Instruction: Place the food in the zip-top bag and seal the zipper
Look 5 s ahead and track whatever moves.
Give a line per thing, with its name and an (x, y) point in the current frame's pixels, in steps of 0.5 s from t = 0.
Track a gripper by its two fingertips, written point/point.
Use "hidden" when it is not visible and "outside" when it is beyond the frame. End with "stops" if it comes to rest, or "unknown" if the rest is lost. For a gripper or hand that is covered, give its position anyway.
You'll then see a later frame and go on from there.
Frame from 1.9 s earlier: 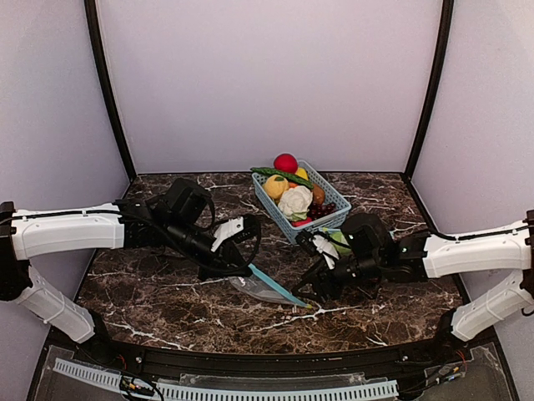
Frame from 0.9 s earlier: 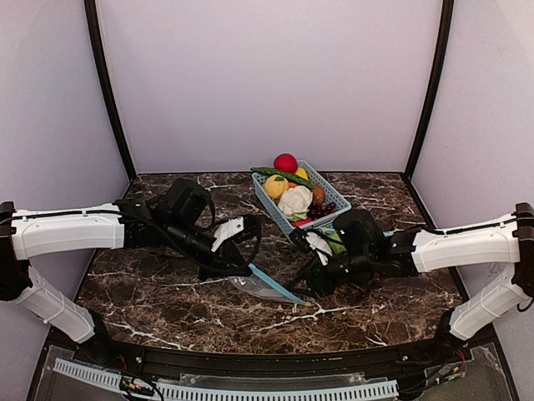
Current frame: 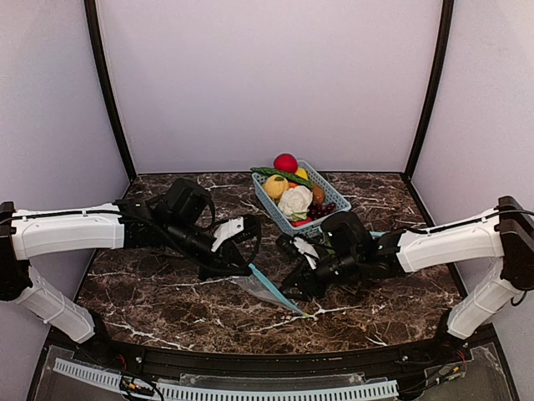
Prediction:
empty clear zip-top bag with blue zipper: (267, 289) (265, 283) (263, 283) (262, 284) (262, 285) (263, 285) (261, 284) (260, 283) (260, 281) (261, 279) (278, 261)
robot's left gripper: (251, 273)/(251, 273) (249, 267)/(249, 267) (247, 268)/(247, 268) (247, 268)/(247, 268) (246, 269)/(246, 269) (246, 269)/(246, 269) (246, 269)/(246, 269) (246, 269)/(246, 269) (247, 270)/(247, 270) (247, 270)/(247, 270) (237, 239)/(245, 257)
robot's right gripper: (278, 295)/(283, 285) (273, 282)/(274, 282) (286, 284)/(291, 275) (287, 284)/(294, 275) (284, 287)/(291, 278) (282, 287)/(287, 278) (281, 288)/(286, 279) (280, 284)/(285, 276) (278, 285)/(281, 279) (273, 286)/(276, 282) (284, 264)/(284, 264)

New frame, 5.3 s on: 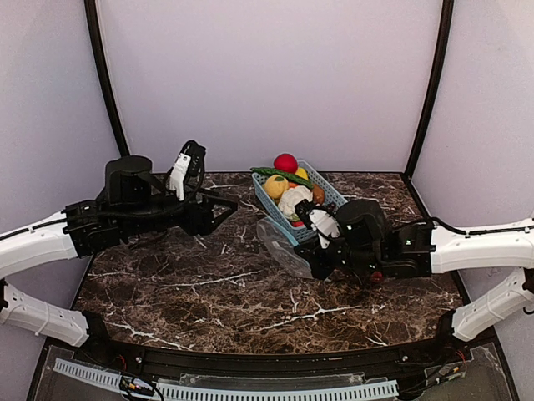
empty clear zip-top bag with blue zipper: (290, 249) (285, 255) (281, 260) (280, 259) (280, 258) (283, 258) (282, 259) (284, 264) (291, 277) (299, 290) (303, 295)
robot's left gripper: (221, 198)/(237, 207) (257, 235)/(272, 232) (262, 240)/(271, 237) (262, 240)/(268, 238) (266, 240)/(266, 240) (264, 247)/(264, 247) (263, 246)/(263, 246) (262, 244)/(262, 244) (257, 243)/(258, 242) (238, 272)/(245, 271) (237, 271)/(245, 270)
robot's right gripper: (296, 249)/(296, 249) (285, 255)/(285, 255) (281, 256)/(282, 255) (281, 258)/(281, 258) (279, 261)/(281, 259) (284, 260)/(302, 248) (276, 284)/(292, 273) (273, 302)/(286, 292) (280, 291)/(285, 289) (291, 288)/(321, 280) (298, 290)/(317, 285)

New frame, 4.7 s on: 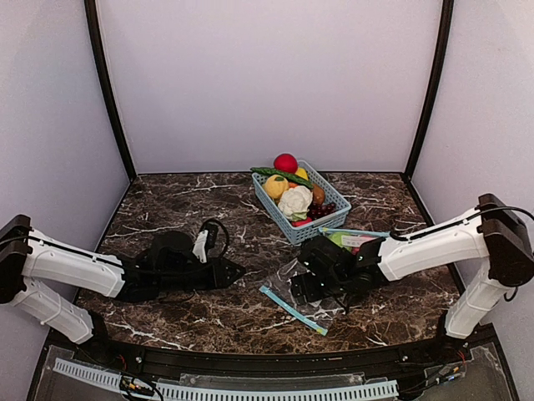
empty clear zip-top bag with blue zipper: (303, 294) (303, 296) (304, 297) (304, 297) (301, 296) (297, 279) (292, 249) (289, 242) (292, 248) (292, 268) (291, 288)
robot's left gripper: (237, 272)/(245, 270) (237, 271)/(245, 270) (242, 275)/(251, 273) (246, 281)/(256, 278) (243, 278)/(255, 275) (243, 265)/(255, 268) (253, 247)/(264, 277) (268, 254)/(275, 288) (288, 255)/(288, 256) (285, 269)/(285, 269) (280, 290)/(280, 290)
robot's right gripper: (293, 290)/(323, 282) (303, 289)/(314, 286) (307, 287)/(310, 287) (325, 285)/(353, 280) (324, 292)/(341, 289) (320, 271)/(320, 271) (321, 232)/(321, 232) (320, 227)/(320, 228) (320, 229)/(320, 229) (336, 210)/(347, 220) (315, 252)/(318, 243)

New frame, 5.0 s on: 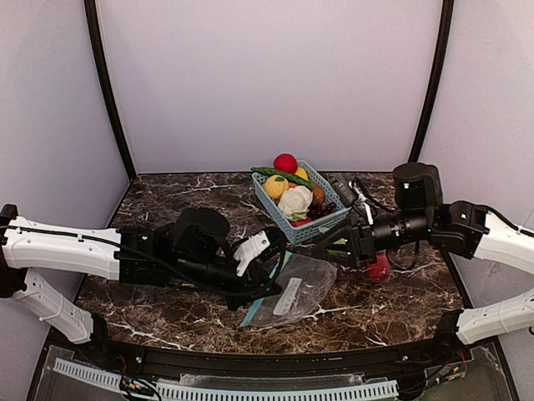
empty clear zip-top bag with blue zipper: (291, 289) (295, 295) (293, 294) (295, 290) (300, 288) (305, 284) (307, 277) (278, 256) (266, 251) stops
robot's left gripper: (280, 290)/(280, 290) (282, 294)/(282, 294) (278, 262)/(285, 274) (284, 255)/(287, 263) (288, 257)/(288, 258) (284, 267)/(284, 268) (272, 284)/(272, 285) (244, 267)/(246, 268) (241, 269)/(243, 270) (246, 272)/(248, 273) (247, 273)/(249, 274)
robot's right gripper: (312, 254)/(315, 244) (292, 265)/(292, 262) (293, 260)/(293, 260) (293, 261)/(293, 260) (295, 258)/(295, 258) (309, 242)/(309, 242) (322, 229)/(322, 229) (309, 234)/(327, 233) (280, 252)/(300, 255) (258, 247)/(275, 251) (259, 250)/(275, 253)

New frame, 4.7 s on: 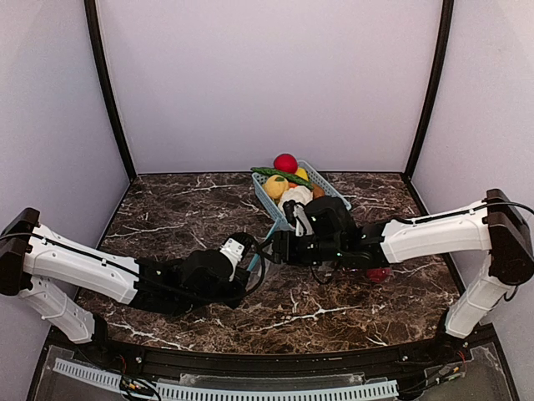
empty clear zip-top bag with blue zipper: (267, 255) (265, 256) (262, 256) (260, 257) (264, 262) (264, 265) (267, 267) (261, 265) (252, 262) (250, 258) (252, 257)
robot's left gripper: (246, 272)/(248, 273) (247, 273)/(249, 274) (247, 274)/(249, 275) (246, 274)/(261, 283) (244, 255)/(265, 261) (252, 249)/(270, 252) (255, 244)/(270, 247) (252, 247)/(252, 247) (250, 243)/(250, 243) (247, 241)/(247, 241) (247, 238)/(247, 238)
robot's right gripper: (258, 250)/(275, 253) (260, 251)/(274, 254) (266, 252)/(270, 253) (267, 252)/(267, 252) (268, 254)/(268, 254) (268, 257)/(269, 257) (268, 261)/(268, 261) (281, 256)/(281, 256) (281, 253)/(288, 252) (273, 261)/(291, 259) (251, 271)/(265, 266)

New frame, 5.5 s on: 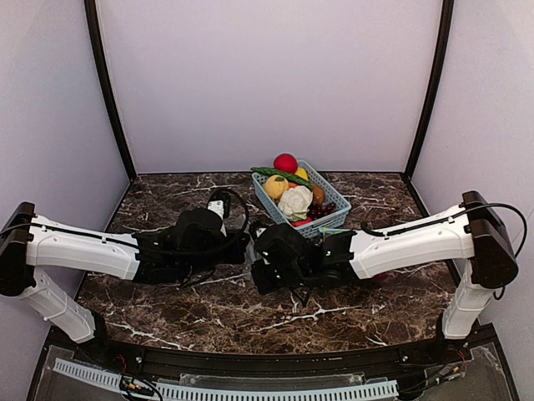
empty clear zip-top bag with blue zipper: (252, 256) (250, 256) (249, 253) (248, 248) (245, 242) (247, 250) (246, 255) (251, 256) (260, 253) (259, 253) (255, 252)
robot's left gripper: (248, 237)/(248, 237) (245, 237)/(245, 237) (243, 235)/(243, 235) (240, 230)/(240, 230) (241, 225)/(241, 225) (246, 232)/(246, 232) (246, 236)/(246, 236) (235, 243)/(235, 243) (239, 255)/(249, 256) (248, 255)/(257, 256) (241, 251)/(241, 251)
robot's right gripper: (253, 272)/(258, 270) (256, 272)/(259, 271) (254, 277)/(257, 276) (255, 284)/(258, 283) (257, 280)/(285, 270) (253, 252)/(280, 244) (255, 248)/(270, 244) (272, 246)/(272, 246) (268, 246)/(269, 246) (268, 247)/(268, 246) (277, 243)/(278, 243)

